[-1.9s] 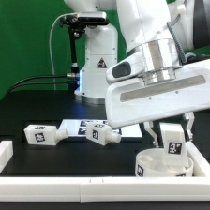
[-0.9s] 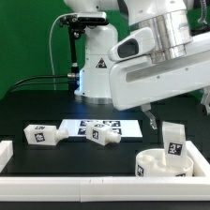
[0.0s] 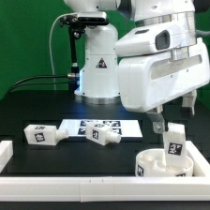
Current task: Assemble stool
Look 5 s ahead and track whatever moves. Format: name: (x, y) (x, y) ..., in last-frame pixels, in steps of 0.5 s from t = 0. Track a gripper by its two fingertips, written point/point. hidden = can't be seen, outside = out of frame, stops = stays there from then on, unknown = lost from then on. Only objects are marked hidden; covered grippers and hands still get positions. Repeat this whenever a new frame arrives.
white stool leg: (175, 147) (175, 147) (174, 148) (178, 148) (186, 147) (183, 146) (185, 147) (187, 149) (191, 149) stops
round white stool seat: (164, 166) (164, 166) (166, 166) (168, 166) (169, 164) (168, 164) (168, 166) stops
gripper: (163, 131)/(184, 119) (172, 140)/(179, 127) (175, 144)/(182, 134) (171, 143)/(186, 137) (176, 142)/(197, 138) (170, 139)/(191, 138) (174, 137)/(189, 138) (166, 134)/(194, 137) (169, 127)/outside (185, 128)/outside (193, 131)/(208, 120)

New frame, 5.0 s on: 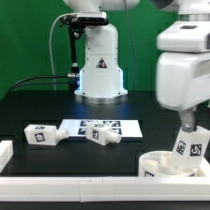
white stool leg: (191, 149) (191, 149) (191, 150) (192, 151) (192, 152) (190, 152) (188, 152) (188, 151) (189, 150) (184, 151) (183, 151)
gripper: (193, 131)/(208, 120) (199, 143)/(192, 128) (194, 149)/(184, 135) (186, 145)/(188, 137) (181, 144)/(196, 139) (179, 142)/(199, 140) (178, 141)/(199, 142) (186, 139)/(200, 146) (195, 138)/(205, 145) (195, 140)/(193, 148) (197, 132)/(204, 147)

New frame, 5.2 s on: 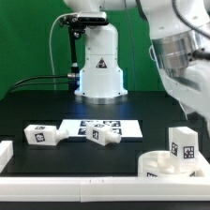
white stool leg: (184, 151) (184, 151) (184, 151) (184, 151) (184, 151) (183, 151) (186, 150) (187, 151) (191, 152) (193, 153) (194, 153)
gripper: (195, 125)/outside (188, 124)/outside (168, 125)/(208, 121) (168, 130)/(206, 122) (167, 148)/(199, 138) (174, 145)/(193, 141) (177, 142)/(198, 143) (174, 141)/(192, 144) (184, 140)/(190, 146) (187, 140)/(189, 147) (181, 126)/(208, 135)

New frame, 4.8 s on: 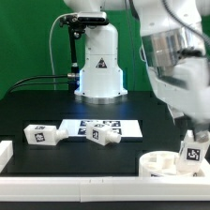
white stool leg: (194, 153) (194, 153) (194, 153) (194, 153) (194, 153) (193, 154) (193, 154) (190, 156) (186, 157) (185, 158) (179, 158)
round white stool seat: (169, 168) (169, 168) (169, 168) (169, 168) (169, 168) (169, 168) (168, 168) (168, 168) (168, 167) (168, 166) (168, 163)
gripper: (182, 128)/(200, 138) (178, 128)/outside (182, 128)/outside (187, 131)/outside (192, 138)/(208, 127) (208, 149)/(203, 135) (189, 152)/(184, 136) (181, 149)/(180, 139) (178, 147)/(181, 140) (170, 146)/(185, 141) (170, 145)/(190, 143)

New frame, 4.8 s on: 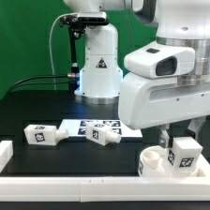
white stool leg: (183, 158) (173, 158) (163, 158) (154, 156) (151, 155) (154, 155) stops
gripper: (169, 146)/(187, 142) (163, 146)/(185, 147) (158, 145)/(180, 148) (155, 141)/(170, 147) (153, 139)/(168, 147) (143, 115)/(170, 121) (144, 118)/(172, 125) (134, 115)/(165, 120) (131, 118)/(169, 121) (114, 121)/(149, 119) (111, 122)/(140, 117)

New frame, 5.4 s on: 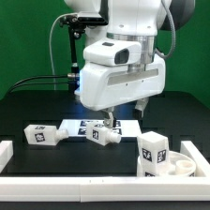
white stool leg: (102, 134) (102, 134) (102, 134) (102, 134) (107, 133) (116, 132) (114, 134) (110, 136) (108, 137) stops
gripper: (112, 126)/(135, 119) (99, 127)/(121, 120) (96, 129)/(118, 122) (89, 140)/(111, 134) (107, 137)/(113, 132) (117, 136)/(118, 131) (124, 138)/(117, 133) (122, 138)/(112, 133) (121, 139)/(104, 131) (120, 132)/(103, 120) (116, 132)/(108, 121)

